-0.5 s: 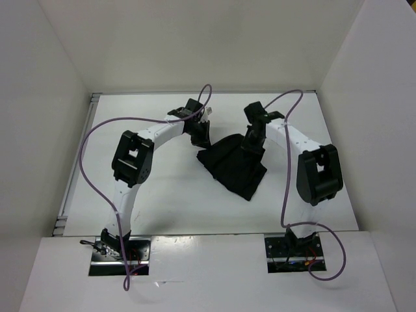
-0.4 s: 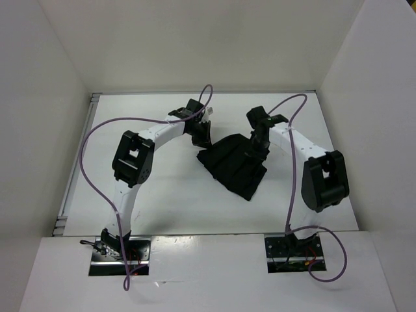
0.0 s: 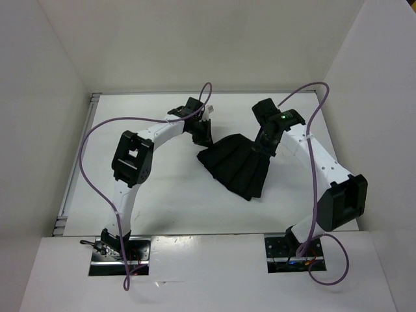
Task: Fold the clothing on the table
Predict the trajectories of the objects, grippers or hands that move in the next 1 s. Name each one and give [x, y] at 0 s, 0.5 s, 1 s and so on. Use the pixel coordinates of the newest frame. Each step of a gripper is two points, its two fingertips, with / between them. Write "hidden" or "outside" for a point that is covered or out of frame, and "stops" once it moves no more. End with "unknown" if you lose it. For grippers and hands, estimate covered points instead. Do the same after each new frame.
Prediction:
robot's left gripper: [214, 147]/[214, 147] [207, 124]/[213, 123] [193, 130]/[200, 128]
robot's right gripper: [258, 156]/[258, 156] [257, 176]/[257, 176] [254, 169]/[254, 169]

